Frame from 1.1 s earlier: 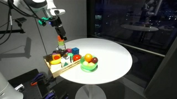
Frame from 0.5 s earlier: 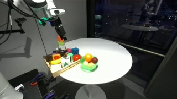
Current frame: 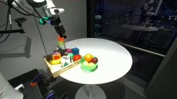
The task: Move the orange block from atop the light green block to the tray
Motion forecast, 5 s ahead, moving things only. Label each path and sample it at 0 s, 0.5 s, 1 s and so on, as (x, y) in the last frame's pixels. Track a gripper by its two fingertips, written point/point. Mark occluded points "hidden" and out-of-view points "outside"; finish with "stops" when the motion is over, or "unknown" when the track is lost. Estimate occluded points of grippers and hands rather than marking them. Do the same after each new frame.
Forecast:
gripper: (65, 38)/(62, 38) (66, 36)/(61, 35) (67, 35)/(61, 34) (66, 34)/(59, 34) (64, 33)/(57, 33) (64, 34)/(55, 35) (63, 35)/(55, 36) (63, 35)/(55, 36) (64, 36)/(56, 37) (64, 38)/(58, 38) (64, 36)/(60, 37)

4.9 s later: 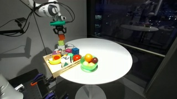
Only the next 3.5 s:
orange block: (62, 37) (63, 34) (65, 35) (65, 39) (65, 42) (64, 47) (63, 54) (63, 54)
gripper: (64, 37)/(60, 37) (66, 34)/(61, 35) (67, 35)/(63, 35) (67, 38)/(63, 38) (66, 42)/(62, 42) (67, 46)/(61, 45) (68, 44)/(60, 43) (64, 41)/(57, 40)

